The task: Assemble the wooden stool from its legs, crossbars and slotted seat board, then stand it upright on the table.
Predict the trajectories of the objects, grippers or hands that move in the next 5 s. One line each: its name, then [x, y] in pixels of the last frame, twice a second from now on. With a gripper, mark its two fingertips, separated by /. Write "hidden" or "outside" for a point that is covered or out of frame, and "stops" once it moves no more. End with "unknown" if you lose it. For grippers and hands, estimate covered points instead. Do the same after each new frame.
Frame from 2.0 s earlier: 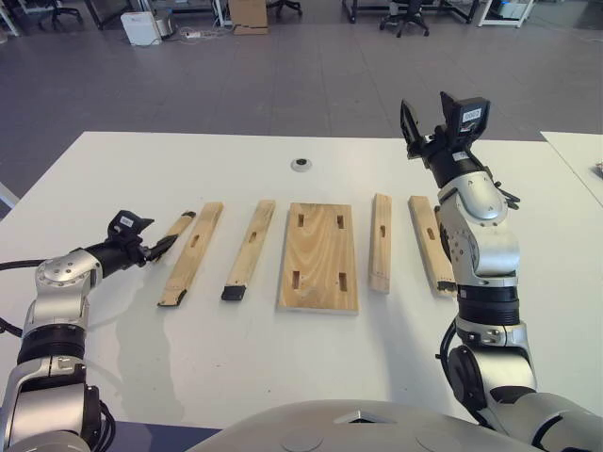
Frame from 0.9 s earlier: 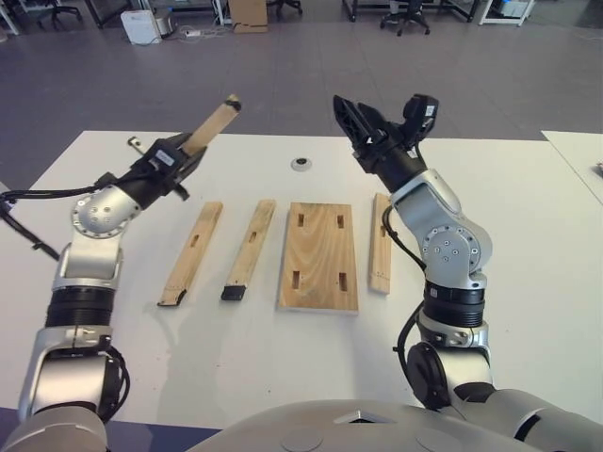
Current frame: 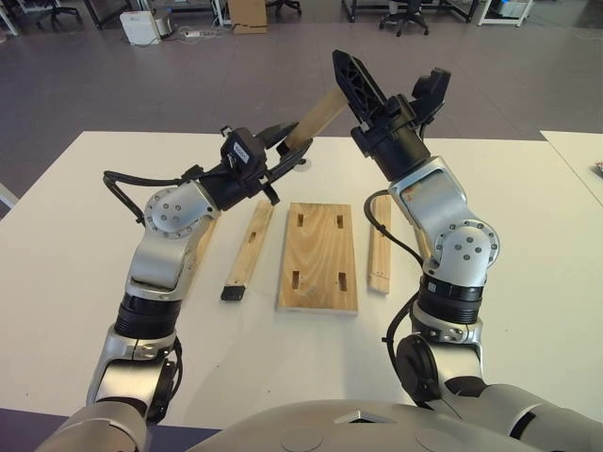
short wooden crossbar: [316, 120] [348, 159] [381, 198] [391, 210] [391, 210] [390, 212] [390, 211] [396, 218] [394, 218] [398, 212] [393, 213]
plain wooden leg: [381, 243] [381, 243] [381, 243] [381, 243] [381, 243] [381, 243] [385, 243] [393, 248] [393, 248] [391, 246] [389, 245]
left gripper: [300, 122]/[313, 138] [265, 135]/[283, 149] [231, 147]/[254, 160] [219, 152]/[244, 164] [219, 154]/[243, 165] [218, 154]/[243, 166] [216, 152]/[240, 164] [212, 148]/[237, 160] [216, 150]/[240, 163] [220, 154]/[244, 167] [219, 163]/[244, 175]
right gripper: [334, 51]/[342, 62] [363, 101]/[372, 108] [391, 152]/[401, 153] [401, 169]/[412, 169] [403, 170]/[414, 171] [403, 173]/[414, 173] [393, 178]/[404, 177] [398, 191]/[408, 189] [396, 189]/[407, 187] [386, 211]/[410, 206] [385, 252]/[411, 243]

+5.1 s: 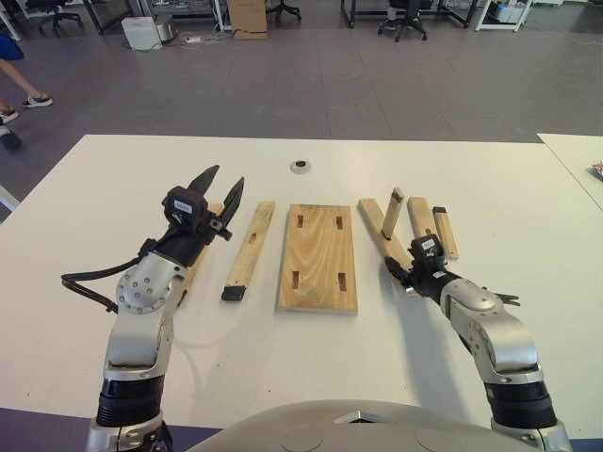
short wooden crossbar: [392, 214] [395, 211] [383, 63] [352, 59] [315, 85] [270, 99] [277, 156] [298, 208] [312, 238] [315, 240] [332, 250]
plain wooden leg: [388, 245] [387, 242] [340, 108] [292, 119] [261, 143] [229, 140] [225, 178] [240, 216] [253, 238] [257, 241] [275, 244]
left gripper: [219, 165]/[244, 176] [212, 168]/[237, 178] [233, 119]/[249, 123] [245, 95]/[242, 93] [231, 95]/[229, 94] [203, 103]/[214, 105] [215, 143]/[224, 162] [240, 183]/[243, 210] [258, 206]/[257, 236] [264, 210]/[262, 239] [288, 219]/[287, 247]
right gripper: [385, 257]/[411, 249] [390, 262]/[415, 254] [365, 158]/[387, 147] [342, 177]/[357, 159] [342, 186]/[352, 170] [353, 168]/[360, 157] [382, 156]/[394, 150] [384, 157]/[397, 152] [384, 157]/[397, 153] [383, 163]/[395, 158] [376, 200]/[389, 196]

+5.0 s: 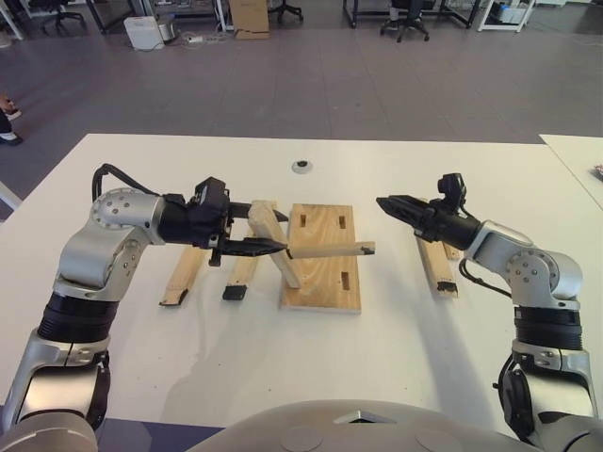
wooden leg with black tip: [250, 250] [250, 250] [244, 245] [239, 242] [243, 224] [260, 112] [311, 84] [331, 90] [387, 108] [422, 176] [412, 223]
left gripper: [288, 219]/[287, 247] [268, 226]/[280, 258] [245, 242]/[274, 264] [225, 257]/[264, 267] [221, 238]/[248, 247] [229, 147]/[255, 156] [254, 144]/[274, 159] [266, 152]/[283, 169] [225, 121]/[244, 132] [199, 144]/[221, 148] [204, 171]/[226, 176]
right gripper: [376, 200]/[389, 196] [379, 194]/[393, 192] [378, 193]/[392, 192] [376, 193]/[389, 193] [378, 182]/[390, 182] [389, 101]/[397, 97] [374, 17]/[362, 22] [363, 12]/[347, 25] [401, 61]/[403, 59] [425, 160]/[427, 141] [414, 217]/[410, 191]

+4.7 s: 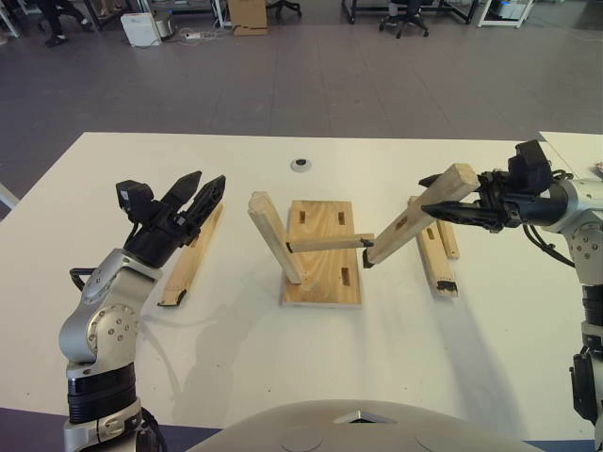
short wooden crossbar: [330, 243] [330, 243] [324, 239] [319, 234] [314, 230] [318, 231] [327, 231] [352, 226] [358, 222] [356, 222] [351, 227]
plain wooden leg: [275, 237] [275, 237] [270, 234] [266, 231] [261, 228] [265, 231] [276, 233] [313, 236] [321, 234] [319, 233] [312, 238]
wooden leg with black tip: [420, 214] [406, 230] [392, 228] [378, 225] [364, 223] [369, 223] [378, 219] [396, 201] [399, 197] [397, 197] [392, 202]
slotted wooden seat board: [321, 254] [321, 254] [316, 251] [311, 247] [305, 244] [308, 243] [313, 242] [324, 240] [326, 238] [325, 238] [321, 241]
left gripper: [202, 171]/[225, 175] [205, 171]/[227, 177] [210, 172]/[232, 178] [215, 173]/[237, 179] [220, 174]/[242, 180] [229, 173]/[251, 178] [242, 174]/[264, 181] [264, 186]/[287, 198] [258, 179]/[282, 189] [246, 173]/[275, 180] [243, 184]/[277, 190]
right gripper: [421, 208]/[418, 183] [409, 222]/[405, 196] [393, 221]/[389, 196] [376, 220]/[372, 196] [360, 219]/[356, 196] [368, 234]/[374, 205] [375, 238]/[388, 207] [390, 178]/[402, 157] [398, 131]/[417, 110] [382, 124]/[422, 98] [421, 45]/[482, 33]

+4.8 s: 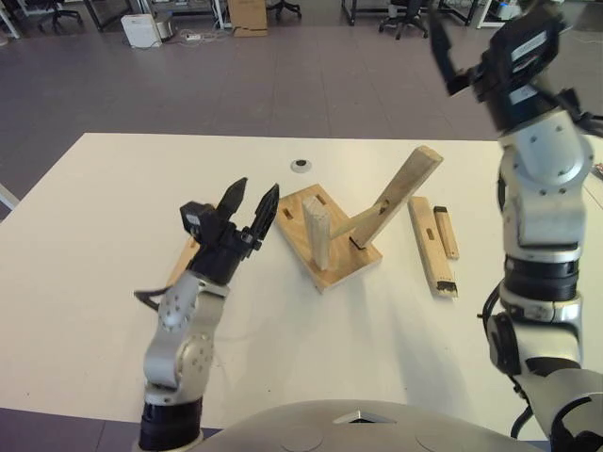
short wooden crossbar: [355, 221] [344, 235] [330, 255] [310, 291] [318, 279] [346, 237] [349, 234] [325, 216] [317, 215] [310, 213] [310, 213]
plain wooden leg: [318, 233] [303, 247] [293, 275] [296, 342] [314, 324] [381, 261] [385, 253] [371, 212] [362, 206] [354, 201] [354, 201]
wooden leg with black tip: [397, 197] [386, 209] [368, 223] [333, 242] [333, 233] [327, 199] [325, 199] [280, 205] [272, 207] [265, 209] [265, 209]
slotted wooden seat board: [324, 237] [315, 248] [299, 267] [262, 310] [269, 307] [292, 297] [304, 298] [317, 308] [320, 306] stops
wooden leg with worn black tape: [191, 254] [191, 254] [191, 254] [193, 253] [191, 250] [154, 257] stops
left gripper: [247, 178]/[278, 184] [238, 193]/[275, 199] [236, 199]/[278, 207] [237, 195]/[277, 207] [162, 260]/[190, 274] [195, 258]/[221, 276] [227, 237]/[246, 260] [267, 256]/[278, 285] [244, 232]/[264, 253] [221, 208]/[251, 220] [208, 206]/[234, 212]
right gripper: [432, 8]/[499, 0] [406, 101]/[457, 82] [382, 176]/[420, 149] [367, 187]/[397, 159] [352, 184]/[365, 155] [361, 137]/[388, 113] [407, 311]/[409, 277] [366, 272]/[385, 248] [403, 248]/[427, 235] [440, 224]/[469, 221] [436, 231]/[460, 226]

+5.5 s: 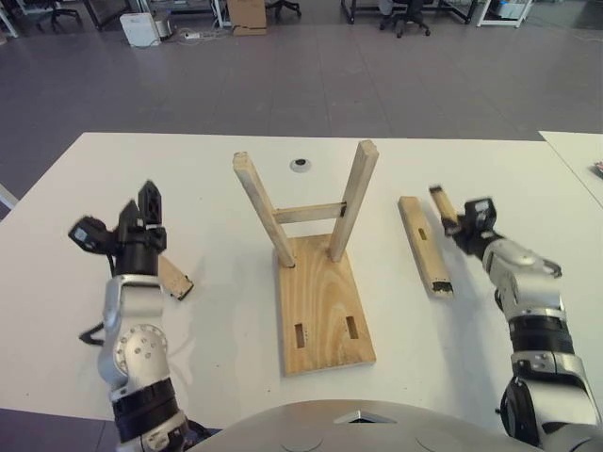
wooden leg with worn black tape: [153, 259] hidden hidden [153, 259] [153, 259] [153, 259] [158, 257] [163, 255] stops
short wooden crossbar: [447, 212] [347, 60] [321, 47] [293, 75] [181, 130] [70, 186] [93, 188] [117, 191] [134, 199] [141, 212] [146, 223]
left gripper: [146, 186]/[151, 181] [257, 36]/[270, 36] [296, 17]/[312, 16] [287, 40]/[305, 38] [157, 101]/[179, 99] [26, 162]/[53, 161] [62, 164]/[82, 164] [97, 167]/[112, 166] [122, 174]/[133, 173] [130, 189]/[141, 188] [137, 201]/[148, 200]
right gripper: [443, 218]/[462, 215] [345, 84]/[365, 65] [318, 76]/[339, 55] [326, 86]/[349, 69] [399, 43]/[433, 34] [471, 0]/[518, 0] [467, 5]/[509, 2] [463, 11]/[500, 4] [459, 14]/[493, 5] [454, 12]/[487, 5] [449, 11]/[483, 5]

